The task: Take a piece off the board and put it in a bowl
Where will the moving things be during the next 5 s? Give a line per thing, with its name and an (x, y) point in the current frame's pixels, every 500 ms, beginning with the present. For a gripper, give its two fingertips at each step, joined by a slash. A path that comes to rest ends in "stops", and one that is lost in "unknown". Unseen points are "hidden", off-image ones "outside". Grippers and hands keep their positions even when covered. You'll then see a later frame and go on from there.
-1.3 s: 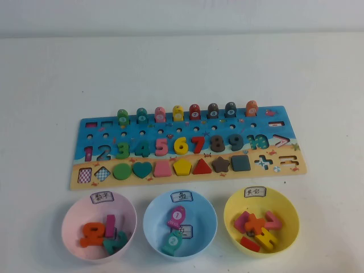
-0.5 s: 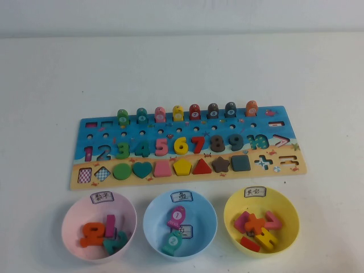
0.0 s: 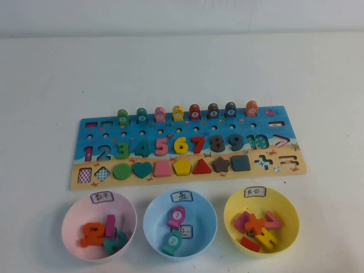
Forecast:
robot's left gripper: outside outside outside outside (22, 160)/(22, 160) (101, 136)/(101, 136) (127, 100)/(127, 100) (121, 105)/(128, 107) (116, 108)/(131, 109) (116, 106)/(131, 107) (116, 102)/(131, 103)

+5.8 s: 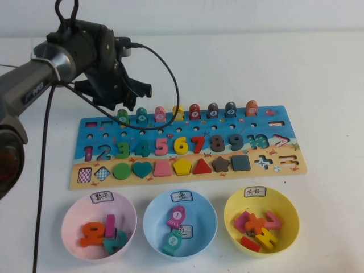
green fish piece: (123, 117) (123, 117) (123, 117) (122, 117) (121, 117) (121, 116) (114, 112) (115, 115) (121, 121) hidden hidden
robot's left gripper: (116, 106)/(131, 106) (117, 110)/(132, 110) (118, 113)/(132, 114) (114, 113)/(128, 113) (116, 116)/(130, 116) (119, 116)/(129, 116) (117, 111)/(126, 111) (98, 100)/(108, 101) (140, 155)/(150, 161) (163, 205)/(171, 212) (165, 216)/(171, 225)

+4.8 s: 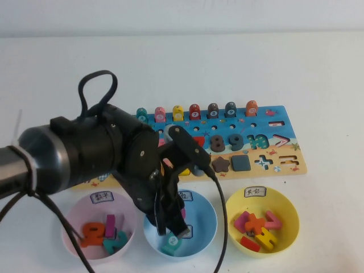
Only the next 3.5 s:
robot's left gripper: (164, 209)/(171, 217) (168, 220)/(173, 230) (167, 218)/(179, 237) (186, 191)/(186, 191) (145, 194)/(145, 195) (127, 225)/(127, 225) (67, 201)/(67, 201) outside

